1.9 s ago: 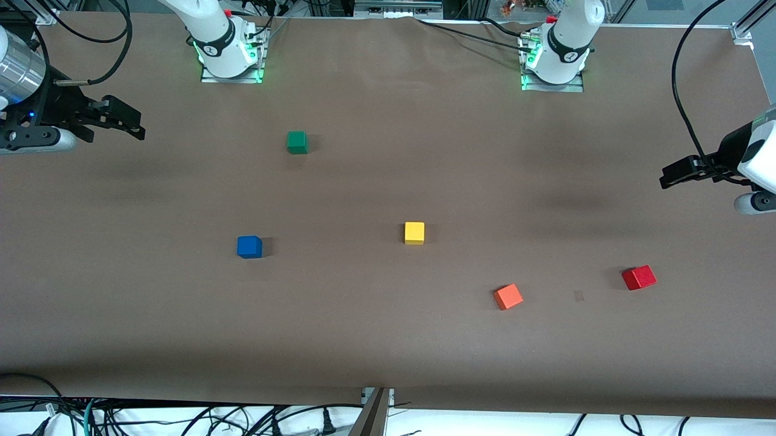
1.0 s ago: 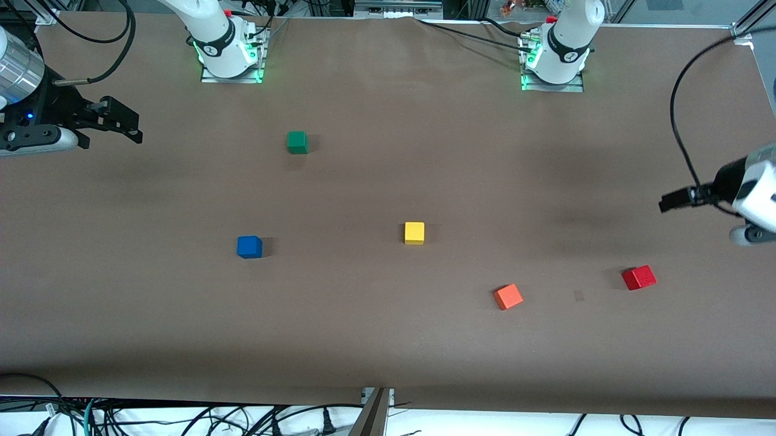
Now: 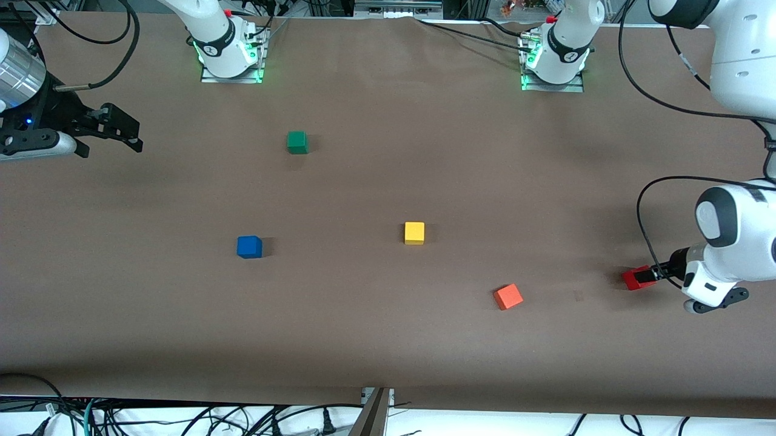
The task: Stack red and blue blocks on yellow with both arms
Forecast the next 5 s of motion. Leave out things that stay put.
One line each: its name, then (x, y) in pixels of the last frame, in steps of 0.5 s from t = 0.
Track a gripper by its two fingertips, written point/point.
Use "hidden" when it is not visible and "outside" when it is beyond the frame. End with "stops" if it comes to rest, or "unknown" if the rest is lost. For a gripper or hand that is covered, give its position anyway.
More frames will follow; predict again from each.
red block: (638, 279) (635, 279) (626, 281) (573, 287) (493, 258) (432, 235) (419, 230) stops
robot's left gripper: (637, 276)/(669, 265) (627, 284)/(656, 273) (631, 285)/(647, 278) (560, 291)/(580, 288) (456, 258)/(477, 255) (414, 233)/(434, 233) (407, 227)/(427, 228) (408, 227)/(427, 229) (407, 227)/(427, 229) (401, 236)/(435, 237) (480, 272)/(522, 269)
robot's right gripper: (90, 153)/(139, 149) (90, 153)/(139, 149) (90, 153)/(139, 149) (89, 156)/(138, 151) (105, 168)/(152, 163) (149, 200)/(192, 194) (192, 242)/(229, 238) (224, 260)/(256, 257) (234, 258)/(260, 255) stops

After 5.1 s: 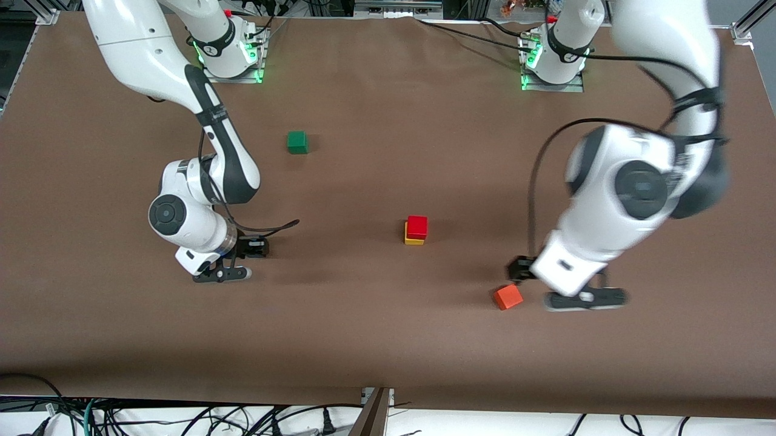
blue block: (252, 246) (297, 229) (367, 214) (405, 210) (411, 212) hidden hidden hidden hidden hidden hidden
robot's left gripper: (516, 280)/(559, 277) (636, 249)/(684, 243) (688, 206)/(739, 200) (670, 189)/(719, 184) stops
robot's right gripper: (243, 256)/(261, 254) (286, 240)/(306, 241) (348, 222)/(368, 226) (389, 213)/(409, 217) (394, 222)/(415, 224) (404, 226)/(425, 227) (404, 229)/(425, 230) (403, 230)/(426, 230) (399, 229)/(431, 230) (362, 220)/(402, 224) (234, 194)/(279, 197)

